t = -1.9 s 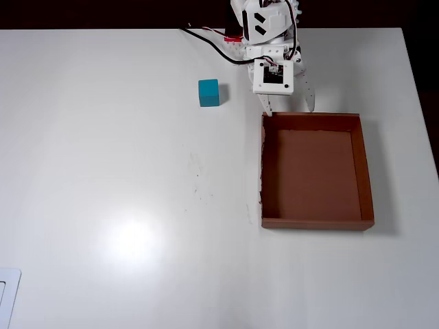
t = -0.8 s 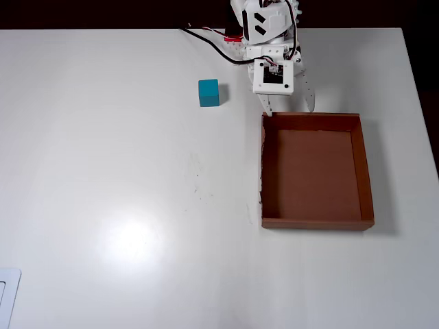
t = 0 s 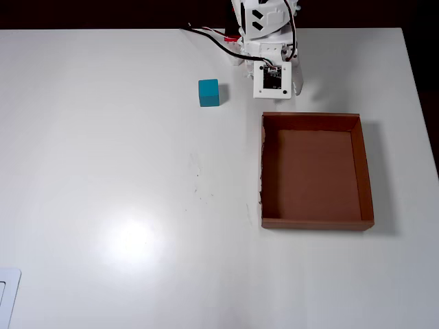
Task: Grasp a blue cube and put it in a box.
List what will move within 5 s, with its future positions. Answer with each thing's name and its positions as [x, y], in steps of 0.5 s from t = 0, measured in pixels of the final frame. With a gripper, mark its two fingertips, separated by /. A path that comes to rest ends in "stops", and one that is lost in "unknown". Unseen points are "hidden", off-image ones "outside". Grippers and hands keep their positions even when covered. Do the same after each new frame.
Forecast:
blue cube: [209, 93] [209, 93] [209, 93] [209, 93] [209, 93] [209, 93] [210, 93] [211, 93] [214, 94] [232, 97] [269, 109]
gripper: [267, 96]/[279, 99] [249, 72]/[266, 77] [221, 60]/[239, 66] [194, 75]/[211, 82] [193, 87]/[209, 93] [198, 95]/[213, 101] [202, 97]/[209, 100] [203, 97]/[205, 98] [205, 96]/[206, 96] [219, 100]/[221, 101] [255, 105]/[257, 107]

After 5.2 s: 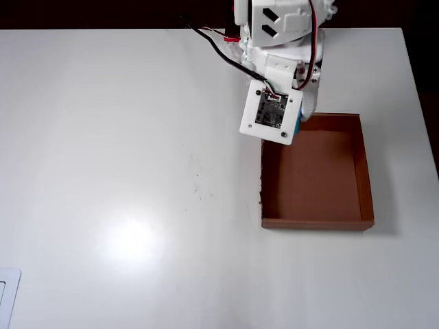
blue cube: [287, 115] [324, 150] hidden hidden hidden hidden [314, 164] stops
gripper: [274, 113]/[276, 114] [304, 135]/[305, 136] [314, 160]/[315, 161] [307, 163]/[309, 164] [305, 164]/[318, 172] [304, 146]/[322, 155] [284, 117]/[287, 118] [287, 105]/[287, 105] [283, 111]/[283, 111] [286, 112]/[286, 112] [285, 107]/[285, 107]

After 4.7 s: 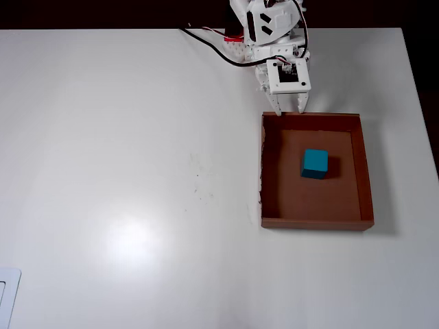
gripper: [285, 109]/[285, 109] [285, 107]/[285, 107] [285, 105]/[289, 105] [284, 103]/[294, 104] stops

